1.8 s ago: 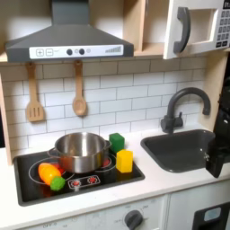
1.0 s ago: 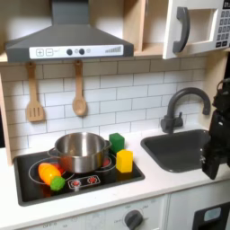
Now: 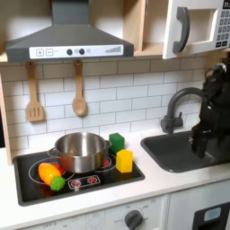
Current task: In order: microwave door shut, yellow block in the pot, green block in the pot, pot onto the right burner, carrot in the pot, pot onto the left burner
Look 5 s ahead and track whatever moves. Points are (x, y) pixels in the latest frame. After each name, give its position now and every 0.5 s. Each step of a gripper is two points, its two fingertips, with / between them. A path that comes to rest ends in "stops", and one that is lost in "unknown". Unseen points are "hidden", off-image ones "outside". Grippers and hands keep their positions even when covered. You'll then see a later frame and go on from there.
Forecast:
white microwave door: (198, 25) (198, 25) (198, 25) (198, 25) (198, 25) (197, 25) (194, 25) (191, 25) (189, 24) (187, 24) (187, 23)
gripper: (199, 155)/(219, 149) (196, 142)/(215, 137) (191, 128)/(210, 123) (188, 118)/(207, 114) (186, 108)/(205, 104) (181, 99)/(200, 95) (174, 93)/(191, 89) (166, 90)/(182, 86) (160, 87)/(176, 82) (157, 85)/(173, 80) (156, 83)/(171, 78)

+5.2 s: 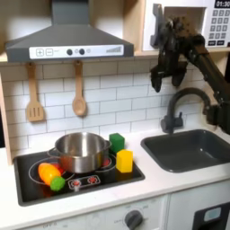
yellow block: (124, 161) (124, 161) (124, 161) (124, 161) (124, 161) (124, 161) (124, 161) (124, 161) (124, 162) (124, 162) (128, 157)
gripper: (154, 91)/(169, 87) (152, 109)/(168, 104) (143, 119)/(160, 115) (133, 134)/(149, 129) (124, 144)/(141, 139) (116, 154)/(134, 149) (118, 158)/(136, 153) (114, 164)/(131, 159) (111, 169)/(129, 165) (114, 169)/(127, 165) (118, 161)/(132, 157)

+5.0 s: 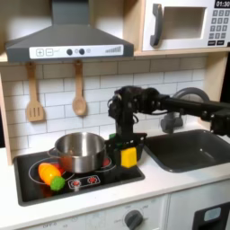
yellow block: (128, 157) (115, 148) (101, 138) (88, 134) (82, 150) (82, 150) (82, 150) (82, 150) (82, 150) (81, 150) (79, 150)
gripper: (118, 161)/(132, 157) (113, 138)/(127, 134) (93, 136)/(107, 133) (75, 138)/(89, 135) (71, 141)/(89, 136) (88, 139)/(105, 133) (117, 133)/(132, 126) (123, 132)/(138, 127) (114, 136)/(130, 131) (111, 141)/(127, 135) (109, 144)/(124, 138)

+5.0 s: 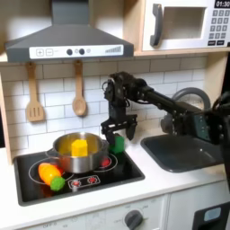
green block: (117, 143) (117, 143) (116, 144) (119, 137) (120, 127) (106, 124) (92, 128) (87, 139) (83, 151) (80, 160) (78, 160)
steel pot: (79, 152) (76, 153) (76, 153) (76, 153) (76, 153) (76, 153) (76, 153) (76, 153) (76, 153) (76, 157) (77, 158)
gripper: (109, 144)/(124, 138) (106, 146)/(121, 141) (108, 146)/(116, 144) (113, 136)/(121, 134) (110, 129)/(119, 126) (95, 124)/(103, 121) (81, 130)/(90, 127) (76, 142)/(85, 139) (73, 155)/(81, 152) (70, 161)/(84, 153) (71, 161)/(85, 153)

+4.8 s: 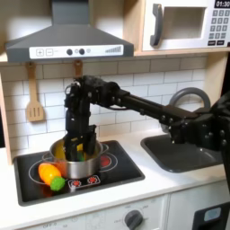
yellow block: (77, 151) (79, 151) (83, 151) (91, 151) (101, 151) (109, 150) (113, 150) stops
green block: (78, 160) (79, 160) (83, 160) (91, 159) (102, 159) (111, 158) (115, 158) stops
steel pot: (76, 158) (78, 158) (82, 158) (90, 157) (101, 156) (110, 155) (114, 155) stops
gripper: (70, 161)/(83, 153) (72, 158)/(88, 152) (82, 156)/(99, 151) (90, 155)/(108, 150) (101, 155)/(119, 149) (110, 153)/(128, 148) (114, 153)/(131, 147) (105, 145)/(123, 140) (88, 145)/(106, 140) (72, 154)/(90, 148) (57, 165)/(76, 158)

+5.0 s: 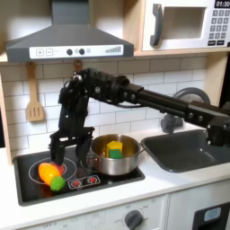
orange toy carrot: (51, 176) (51, 176) (48, 175) (46, 175) (47, 172) (47, 172) (46, 173) (47, 174) (49, 174) (63, 158) (87, 132)
gripper: (57, 165)/(76, 158) (53, 177)/(72, 169) (52, 184)/(71, 175) (48, 182)/(65, 173) (51, 180)/(67, 171) (53, 182)/(67, 172) (50, 184)/(63, 174) (55, 186)/(62, 180) (57, 187)/(64, 181) (61, 170)/(69, 165) (90, 141)/(98, 136)

